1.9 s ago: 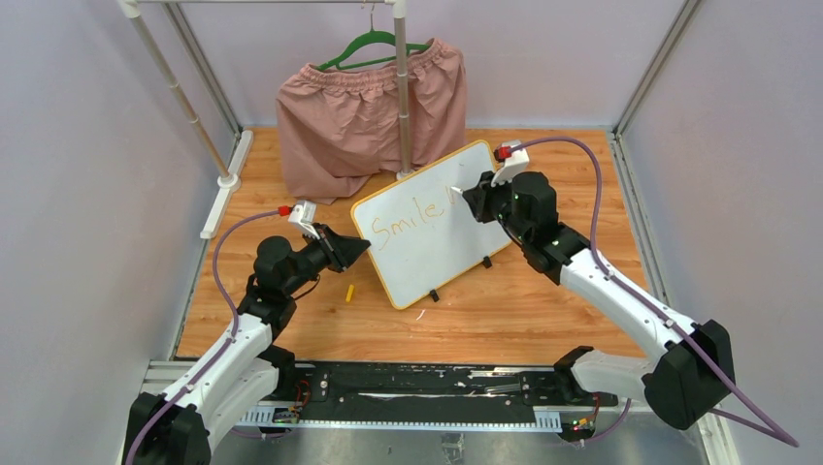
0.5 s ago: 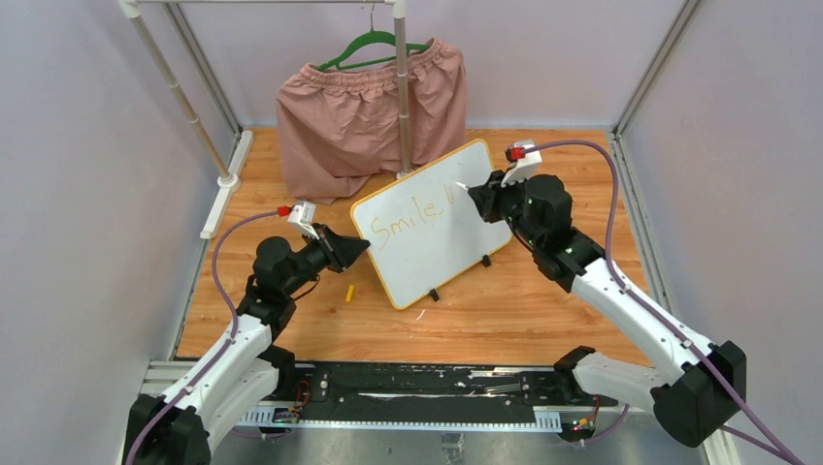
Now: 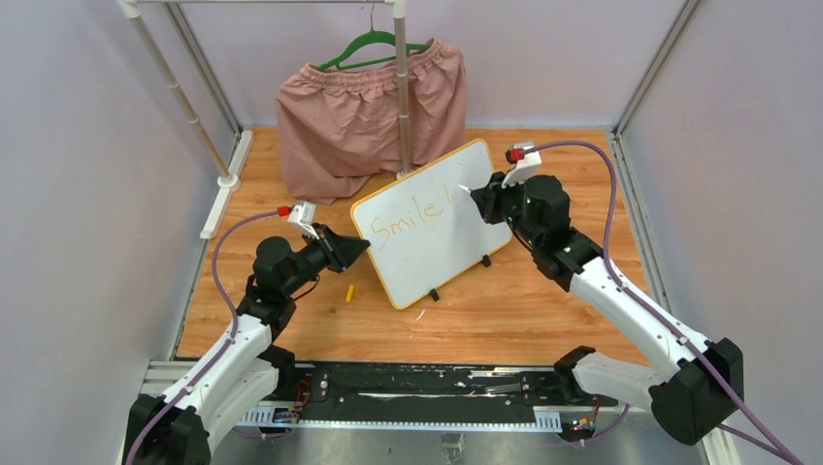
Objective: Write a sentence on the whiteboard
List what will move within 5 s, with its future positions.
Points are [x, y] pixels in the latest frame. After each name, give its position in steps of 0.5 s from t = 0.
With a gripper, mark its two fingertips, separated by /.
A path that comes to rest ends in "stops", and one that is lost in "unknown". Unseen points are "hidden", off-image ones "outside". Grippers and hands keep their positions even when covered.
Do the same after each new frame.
white marker pen: [472, 193] [468, 185] [469, 197] [471, 210] [473, 207] [471, 185] [469, 177] [468, 179] [469, 189] [468, 202] [468, 212]
robot's right gripper: [475, 191]/[477, 190] [471, 182]/[473, 182] [471, 185]/[473, 185] [473, 207]/[475, 207] [476, 210]/[478, 210] [476, 178]/[478, 177] [473, 173]/[475, 173] [470, 178]/[472, 178] [471, 188]/[473, 188] [471, 201]/[473, 201] [470, 211]/[472, 211]

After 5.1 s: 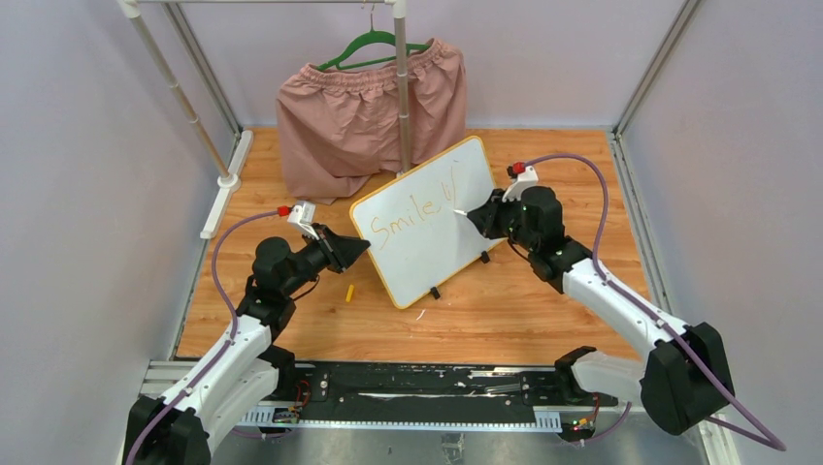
white marker pen: [468, 215] [469, 205] [465, 192] [465, 192] [465, 193] [471, 190] [472, 183] [470, 182] [473, 192] [480, 194] [474, 194]
robot's right gripper: [470, 213]/[472, 213] [474, 198]/[476, 198] [468, 190]/[470, 189] [468, 190]/[470, 190] [469, 191]/[471, 191] [475, 188]/[477, 188] [475, 182]/[477, 182] [474, 177]/[476, 177] [475, 190]/[477, 190] [483, 195]/[486, 195] [475, 192]/[477, 192]

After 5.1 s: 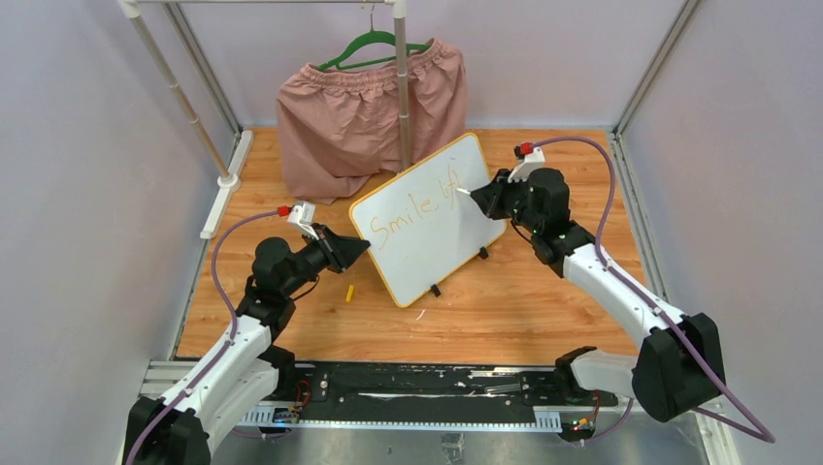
white marker pen: [471, 194] [469, 191] [475, 187] [481, 186] [480, 196] [468, 216] [453, 230] [439, 240] [441, 243] [430, 253] [416, 264]
robot's right gripper: [473, 193]/[475, 193] [472, 190]/[474, 190] [479, 185]/[481, 185] [485, 180]/[487, 180] [482, 201]/[484, 201] [474, 214]/[476, 213] [452, 233]/[454, 232] [439, 242]/[441, 240] [450, 237]/[452, 236] [432, 255]/[434, 254] [416, 264]/[417, 263]

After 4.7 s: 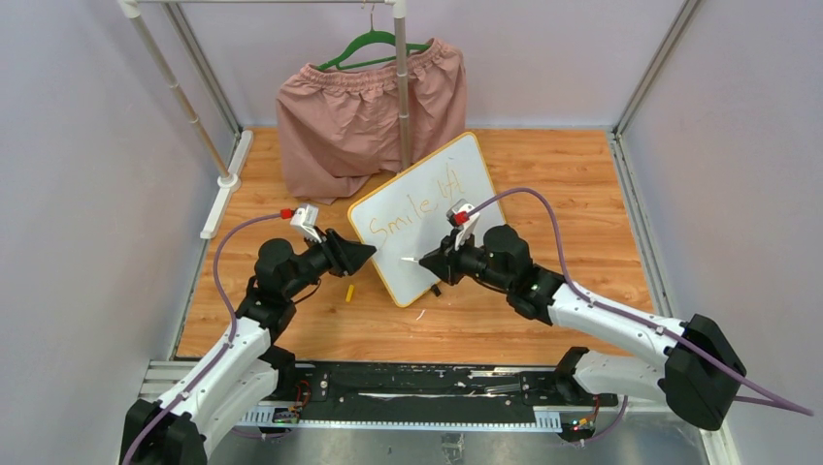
white marker pen: [419, 261] [414, 266] [419, 268] [418, 271] [415, 272] [412, 272] [415, 277] [420, 272] [414, 264] [407, 272] [415, 257]

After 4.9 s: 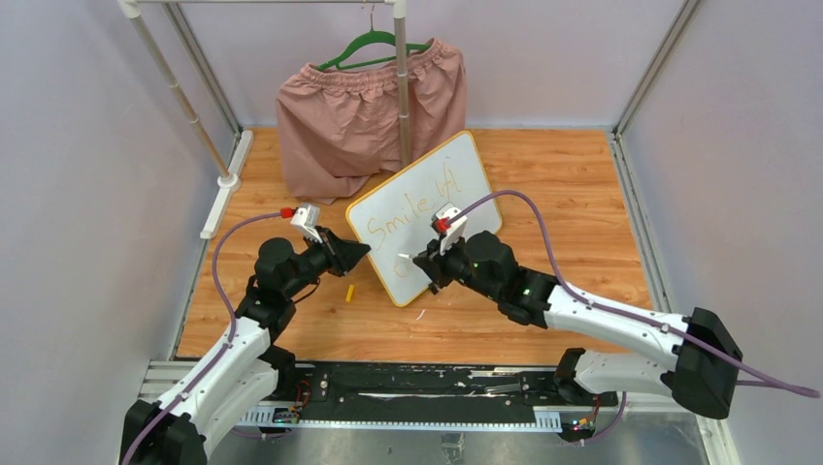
robot's right gripper: [416, 256]/[418, 255] [421, 242]/[423, 240] [422, 249]/[424, 248] [424, 253]/[426, 252] [424, 255]/[425, 254] [428, 264]/[430, 263] [438, 258]/[439, 257] [424, 265]/[426, 264] [421, 263]/[423, 261] [427, 257]/[428, 256] [429, 248]/[431, 246]

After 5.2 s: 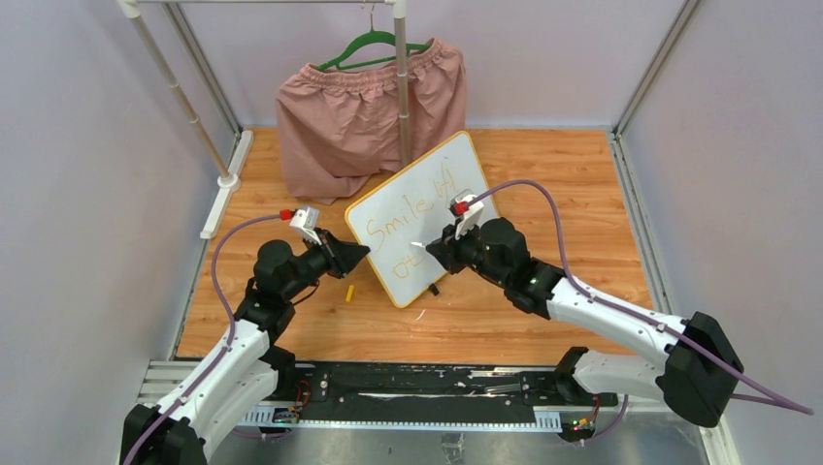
white marker pen: [427, 247] [428, 241] [431, 249] [434, 259] [435, 261] [433, 251] [432, 247] [436, 247] [441, 254] stops
robot's right gripper: [429, 244]/[431, 243] [430, 238]/[432, 237] [433, 246]/[435, 245] [436, 256]/[438, 255] [437, 258]/[439, 257] [434, 249]/[436, 248] [434, 244]/[436, 243] [439, 246]/[441, 245] [444, 253]/[446, 252] [446, 248]/[448, 247] [447, 246]/[449, 245]

